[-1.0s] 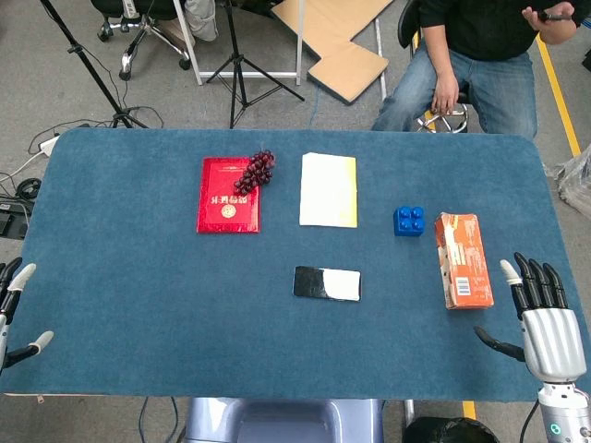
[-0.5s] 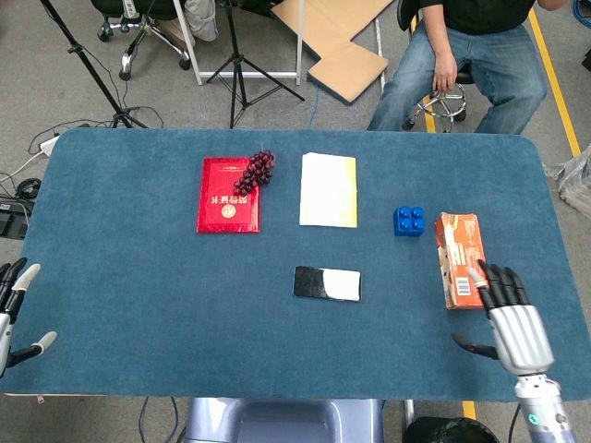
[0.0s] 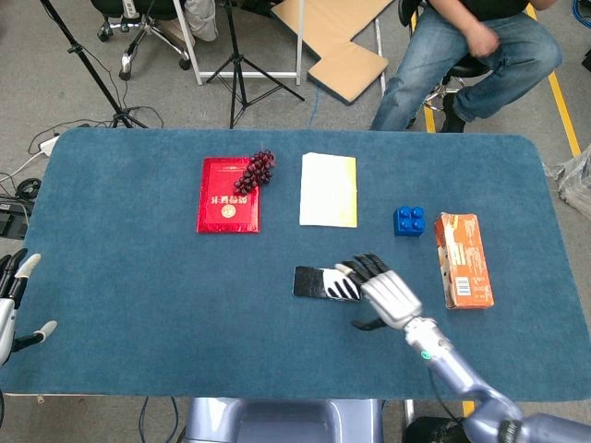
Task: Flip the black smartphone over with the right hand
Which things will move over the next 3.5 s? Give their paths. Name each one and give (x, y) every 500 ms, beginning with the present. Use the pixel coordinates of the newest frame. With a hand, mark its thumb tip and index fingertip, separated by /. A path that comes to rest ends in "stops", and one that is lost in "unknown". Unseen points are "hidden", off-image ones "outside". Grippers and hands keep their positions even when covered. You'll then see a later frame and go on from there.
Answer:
black smartphone: (327, 283) (327, 283) (327, 283) (328, 281) (329, 292) (329, 305) (333, 290) (332, 285)
right robot hand: (353, 323)/(337, 266) (321, 308)/(306, 263) (318, 304)/(304, 265) (322, 297)/(307, 266) (322, 308)/(309, 279) (326, 321)/(310, 290) (340, 299)/(326, 274) (345, 290)/(329, 264)
human hand on the left: (497, 42)/(489, 53) (526, 9)/(530, 16) (530, 12)/(533, 18) stops

